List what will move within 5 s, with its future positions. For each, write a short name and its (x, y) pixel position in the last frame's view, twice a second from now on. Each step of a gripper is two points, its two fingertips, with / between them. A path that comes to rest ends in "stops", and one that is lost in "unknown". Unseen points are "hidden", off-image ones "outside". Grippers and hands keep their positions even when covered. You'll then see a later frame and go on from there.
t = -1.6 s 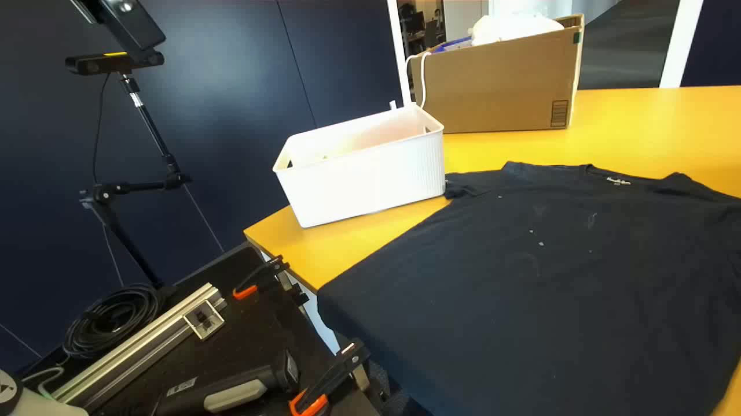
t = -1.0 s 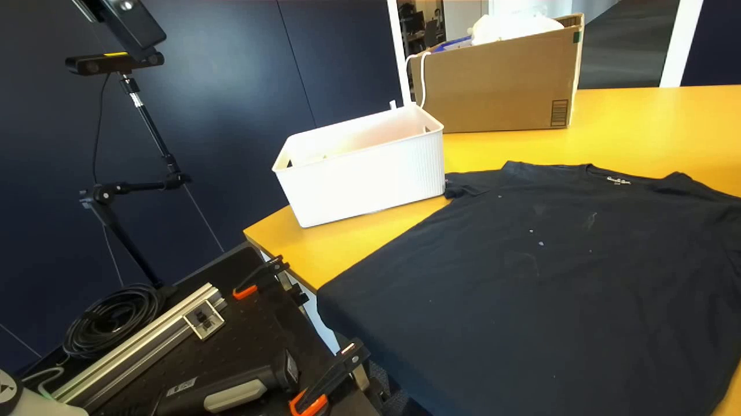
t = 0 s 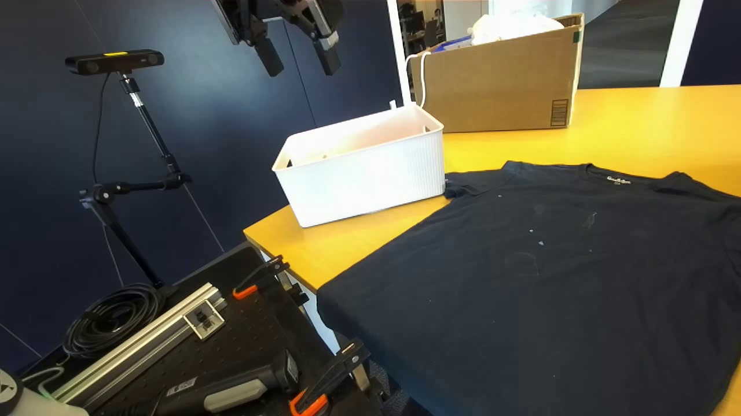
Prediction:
dark navy t-shirt: (556, 283) (556, 283) (556, 283) (556, 283) (556, 283) (556, 283) (556, 283) (556, 283) (548, 282) (527, 281) (526, 281)
gripper: (333, 71)/(280, 72) (347, 122)/(297, 116) (365, 167)/(317, 157) (400, 203)/(354, 190) (401, 215)/(360, 204) (432, 232)/(391, 221) (449, 216)/(410, 207) (447, 220)/(410, 212) (444, 223)/(417, 217) (430, 218)/(424, 217) (443, 223)/(442, 223)

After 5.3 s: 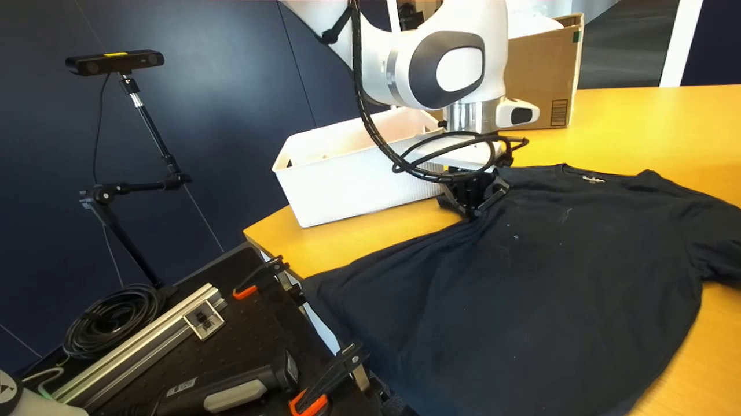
dark navy t-shirt: (528, 283) (531, 289) (535, 295) (567, 309) (570, 310) (570, 310) (530, 294) (529, 290) (528, 289) (520, 282) (515, 276)
gripper: (472, 225)/(470, 225) (504, 187)/(502, 187) (527, 235)/(525, 235) (591, 306)/(588, 305) (567, 324)/(565, 323) (550, 313)/(548, 312) (514, 252)/(513, 251) (493, 205)/(492, 204) (480, 206)/(479, 205) (473, 210)/(472, 209) (476, 195)/(475, 194)

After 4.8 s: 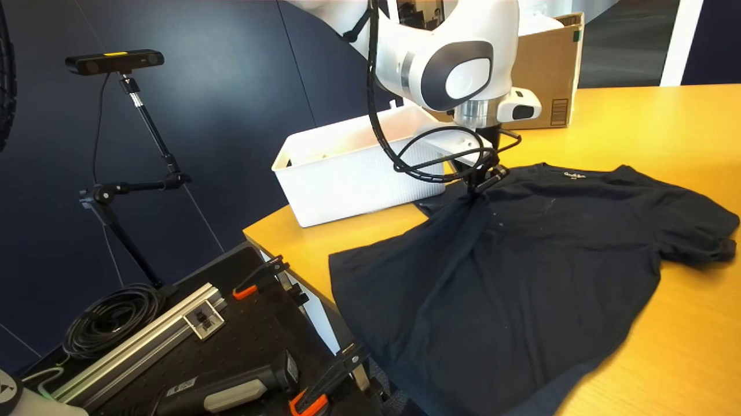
gripper: (474, 200)/(472, 199) (480, 193)/(470, 188) (516, 169)/(483, 156) (526, 159)/(484, 146) (529, 158)/(487, 145) (563, 172)/(516, 158) (624, 209)/(564, 189) (650, 262)/(584, 231) (655, 292)/(593, 257) (646, 279)/(612, 261) (629, 267)/(626, 265)

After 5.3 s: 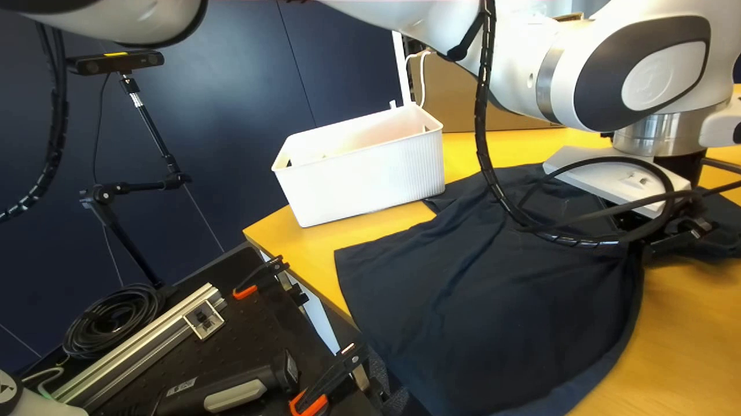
dark navy t-shirt: (518, 273) (550, 276) (569, 257) (558, 236) (555, 229) (535, 230) (527, 233) stops
gripper: (641, 263)/(637, 261) (680, 190)/(675, 189) (606, 106)/(603, 106) (596, 89)/(593, 89) (577, 88)/(574, 88) (501, 101)/(498, 101) (477, 151)/(475, 151) (456, 183)/(453, 183) (475, 181)/(452, 172) (521, 168)/(475, 154) (541, 168)/(490, 153)

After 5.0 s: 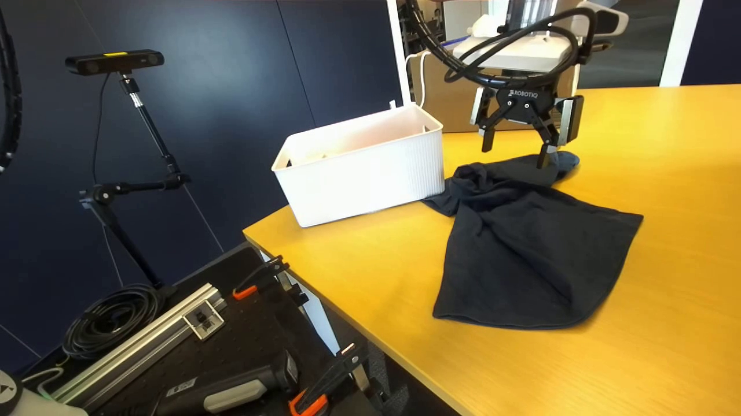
dark navy t-shirt: (529, 238) (529, 238) (529, 238) (528, 242) (523, 253) (518, 264) (518, 288) (539, 288) (591, 220) (545, 185) (499, 207)
gripper: (541, 168)/(490, 153) (517, 193)/(470, 174) (494, 256)/(448, 231) (496, 306)/(451, 276) (485, 316)/(456, 295) (430, 330)/(425, 326) (405, 370)/(401, 364) (506, 327)/(498, 320) (587, 155)/(577, 154) (506, 100)/(500, 100) (437, 153)/(433, 153)

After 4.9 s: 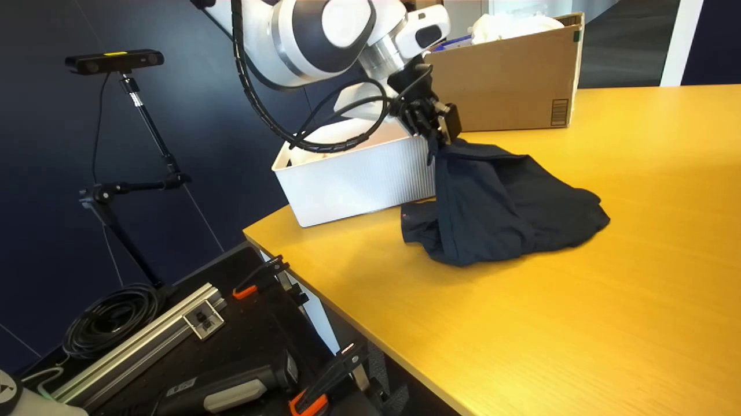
dark navy t-shirt: (501, 206) (484, 217) (482, 224) (480, 224) (481, 224) (481, 226) (481, 228) (477, 229) (465, 237) (436, 243) (397, 222)
gripper: (446, 148)/(442, 147) (409, 188)/(405, 186) (409, 209)/(394, 200) (424, 198)/(389, 176) (472, 225)/(428, 196) (446, 237)/(409, 213) (441, 268)/(406, 242) (431, 265)/(413, 252) (409, 269)/(403, 264) (391, 255)/(385, 249) (361, 205)/(354, 199)

